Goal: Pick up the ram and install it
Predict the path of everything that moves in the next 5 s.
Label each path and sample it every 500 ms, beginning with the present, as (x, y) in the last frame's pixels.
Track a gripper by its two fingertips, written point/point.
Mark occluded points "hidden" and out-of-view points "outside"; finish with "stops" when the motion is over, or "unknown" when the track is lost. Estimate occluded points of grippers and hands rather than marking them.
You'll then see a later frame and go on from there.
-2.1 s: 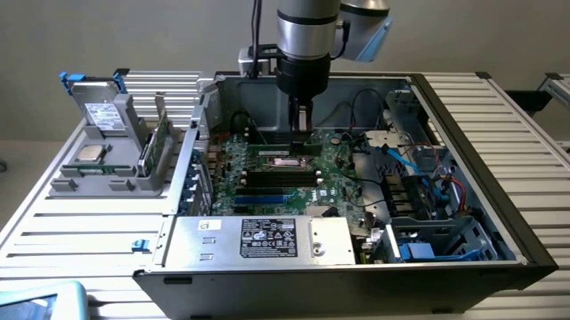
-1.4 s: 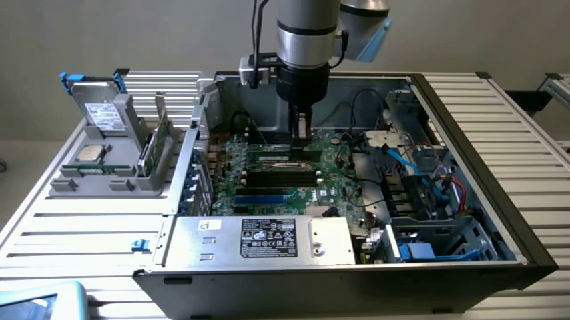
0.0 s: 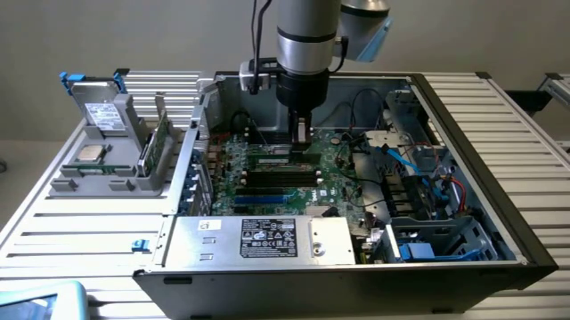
green RAM stick: (284, 160) (284, 163) (284, 164) (283, 165) (283, 166) (283, 167) (283, 169) stops
black robot gripper: (297, 163)/(297, 156) (297, 165)/(296, 158) (297, 166)/(296, 160) (297, 167)/(296, 161) (297, 168)/(296, 162) (297, 169)/(296, 163) (296, 170)/(296, 164) (296, 172)/(295, 166) stops

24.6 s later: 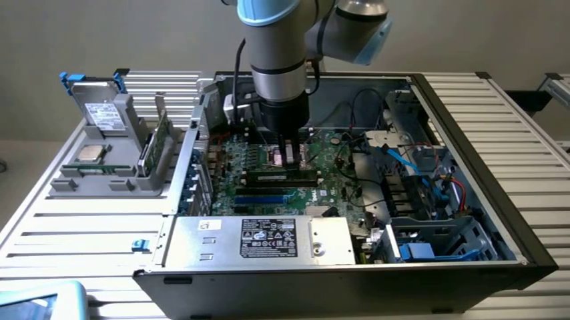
black robot gripper: (293, 178)/(292, 172) (293, 178)/(292, 172) (293, 179)/(292, 172) (293, 179)/(292, 172) (293, 181)/(292, 169) (294, 179)/(293, 164) (298, 172)/(296, 158) (299, 170)/(297, 156) stops

